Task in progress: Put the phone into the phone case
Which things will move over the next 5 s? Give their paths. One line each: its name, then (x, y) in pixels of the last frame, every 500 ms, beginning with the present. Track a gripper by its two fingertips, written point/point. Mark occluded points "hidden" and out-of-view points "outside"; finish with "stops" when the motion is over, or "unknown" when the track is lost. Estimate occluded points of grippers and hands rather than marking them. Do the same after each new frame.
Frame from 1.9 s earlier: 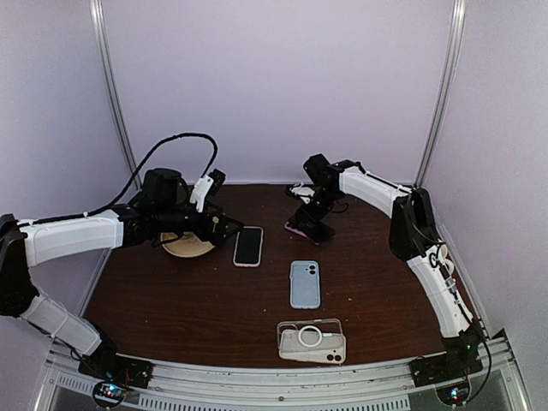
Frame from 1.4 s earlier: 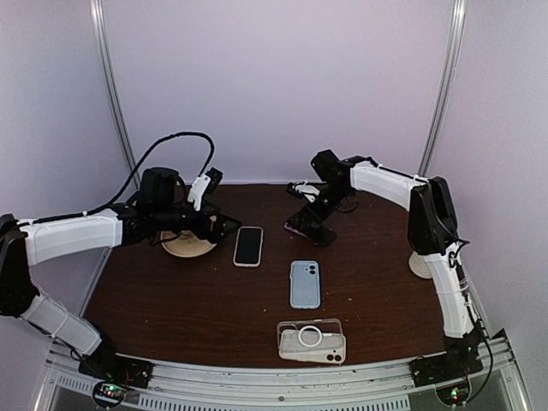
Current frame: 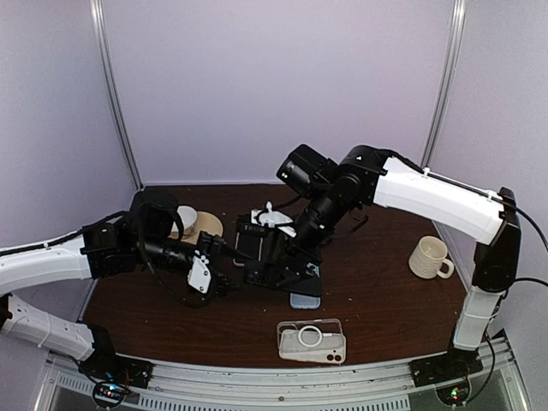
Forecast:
black phone: (283, 278) (281, 277) (279, 276) (271, 265) (268, 257) (270, 244) (263, 178) (259, 151) (263, 152) stops
robot's left gripper: (251, 260)/(243, 288) (253, 262)/(250, 273) (246, 267)/(246, 269) (244, 260)/(244, 262) (244, 256)/(244, 259) (239, 217)/(243, 260) (254, 188)/(262, 216) (267, 189)/(268, 191) (263, 186)/(265, 188) (259, 186)/(261, 187) (258, 186)/(261, 188)
robot's right gripper: (271, 288)/(269, 264) (268, 286)/(266, 262) (269, 273)/(269, 253) (275, 262)/(278, 248) (273, 262)/(275, 251) (276, 242)/(276, 240) (271, 154)/(271, 153) (266, 154)/(266, 153) (252, 163)/(279, 142) (241, 158)/(276, 148) (243, 158)/(271, 150)

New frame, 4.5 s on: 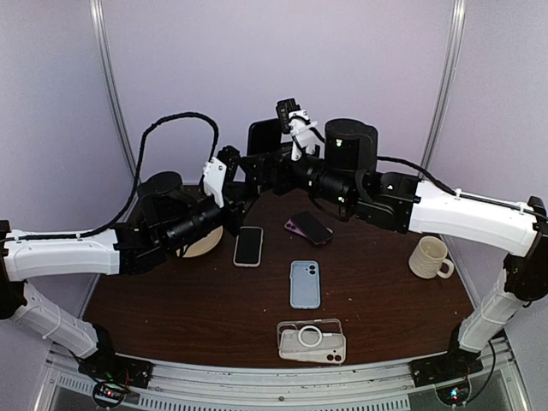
black phone: (265, 155) (265, 155) (279, 193) (300, 249) (305, 271) (305, 276) (306, 281) (305, 283) (305, 285) stops
robot's left gripper: (259, 186)/(261, 187) (258, 186)/(261, 188) (246, 201)/(275, 222) (221, 235)/(250, 250) stops
robot's right gripper: (241, 158)/(276, 148) (243, 158)/(271, 150) (262, 193)/(289, 185) (287, 246)/(314, 244) (292, 266)/(319, 266) (291, 274)/(317, 273) (292, 277)/(319, 276) (290, 274)/(317, 273) (290, 280)/(316, 279) (291, 280)/(318, 280) (292, 283)/(322, 282)

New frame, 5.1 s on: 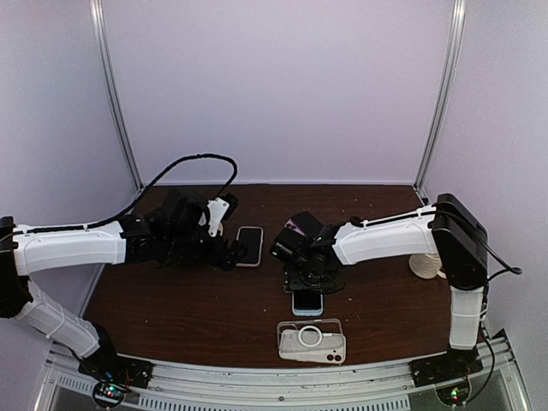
black phone: (307, 288) (308, 288) (308, 289) (308, 289) (308, 289) (308, 289) (309, 289) (309, 289) (304, 281) (296, 270) (272, 236)
light blue phone case: (307, 290) (308, 290) (308, 290) (308, 290) (308, 290) (308, 290) (309, 290) (309, 290) (304, 283) (296, 272) (271, 238)
robot's left gripper: (219, 234)/(246, 251) (219, 234)/(246, 251) (219, 234)/(246, 251) (219, 234)/(246, 251) (219, 233)/(246, 252) (219, 233)/(246, 252) (219, 234)/(246, 252) (218, 235)/(245, 253) (218, 234)/(245, 253) (221, 230)/(247, 248) (234, 210)/(255, 221)
robot's right gripper: (292, 283)/(322, 282) (296, 285)/(315, 281) (294, 297)/(299, 295) (301, 304)/(301, 304) (298, 295)/(325, 288) (292, 280)/(328, 278) (293, 294)/(328, 291) (293, 295)/(324, 291) (295, 294)/(321, 290) (284, 279)/(310, 273) (255, 238)/(282, 226)

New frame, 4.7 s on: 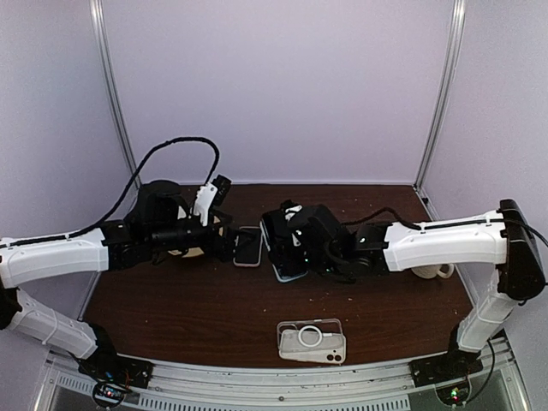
black phone: (283, 245) (261, 228) (259, 229) (255, 251) (251, 273) (248, 277) (246, 276) (245, 276) (245, 276) (244, 278) (252, 265)
light blue phone case: (283, 247) (260, 230) (259, 231) (255, 253) (251, 274) (248, 278) (246, 277) (245, 277) (245, 277) (244, 278) (252, 265)
robot's left gripper: (232, 219)/(255, 236) (239, 207)/(253, 212) (251, 213)/(259, 216) (252, 236)/(254, 238) (250, 271)/(252, 274) (242, 271)/(245, 274) (240, 268)/(244, 273) (242, 260)/(248, 268) (242, 262)/(246, 267) (243, 267)/(245, 269) (253, 258)/(254, 261)
robot's right gripper: (271, 255)/(297, 246) (252, 236)/(279, 222) (252, 238)/(278, 223) (250, 260)/(282, 238) (256, 245)/(285, 222) (241, 251)/(270, 229) (233, 243)/(261, 222) (231, 246)/(258, 224) (231, 246)/(258, 225) (242, 247)/(265, 225) (281, 233)/(296, 204)

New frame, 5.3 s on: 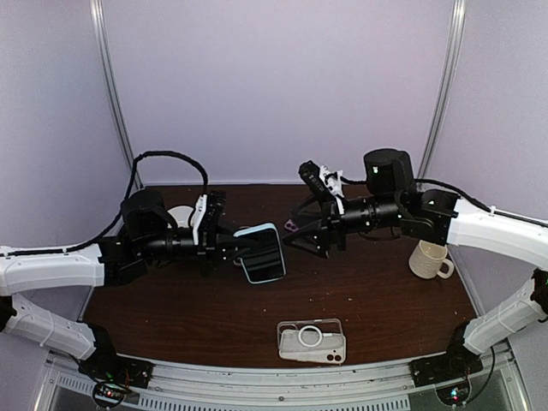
black phone: (260, 253) (261, 252) (262, 250) (264, 231) (268, 209) (270, 202) (270, 198) (269, 197) (269, 195) (269, 210) (267, 231)
light blue phone case: (260, 253) (261, 252) (262, 250) (264, 231) (268, 209) (270, 202) (270, 198) (269, 197) (269, 195) (269, 210) (267, 231)
robot's left gripper: (257, 240)/(258, 244) (259, 240)/(259, 243) (262, 237)/(262, 240) (262, 214)/(264, 233) (261, 222)/(261, 225) (262, 207)/(263, 210) (265, 208)/(265, 211) (260, 183)/(261, 198) (258, 173)/(260, 178) (263, 191)/(264, 194) (263, 216)/(264, 220)
robot's right gripper: (283, 242)/(289, 215) (274, 243)/(275, 227) (273, 237)/(273, 233) (275, 208)/(276, 204) (284, 189)/(284, 185) (283, 237)/(284, 226) (282, 230)/(281, 228) (282, 231)/(281, 229) (282, 230)/(281, 228) (286, 237)/(287, 218) (285, 222)/(284, 191)

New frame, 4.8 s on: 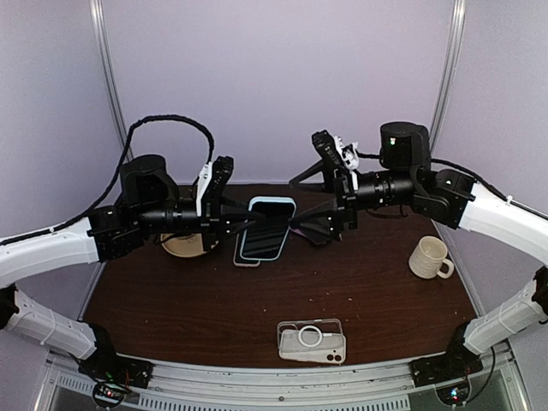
black phone: (268, 229) (267, 234) (267, 235) (272, 230) (274, 228) (272, 219) (267, 238) (246, 286) (242, 296) (245, 299) (245, 300)
light blue phone case: (268, 229) (267, 234) (267, 235) (272, 230) (274, 228) (272, 219) (267, 238) (246, 286) (242, 296) (245, 299) (245, 300)
robot's left gripper: (263, 213)/(264, 217) (263, 217)/(264, 221) (264, 217)/(264, 224) (255, 218)/(256, 231) (260, 227)/(260, 230) (260, 209)/(260, 211) (206, 198)/(227, 202) (183, 222)/(209, 226) (178, 223)/(203, 226) stops
robot's right gripper: (289, 222)/(289, 186) (275, 223)/(274, 199) (273, 215)/(272, 213) (279, 208)/(279, 206) (281, 213)/(282, 191) (280, 222)/(280, 219) (272, 244)/(273, 244) (246, 294)/(247, 295) (245, 304)/(254, 307) (252, 303)/(270, 302) (250, 306)/(262, 304)

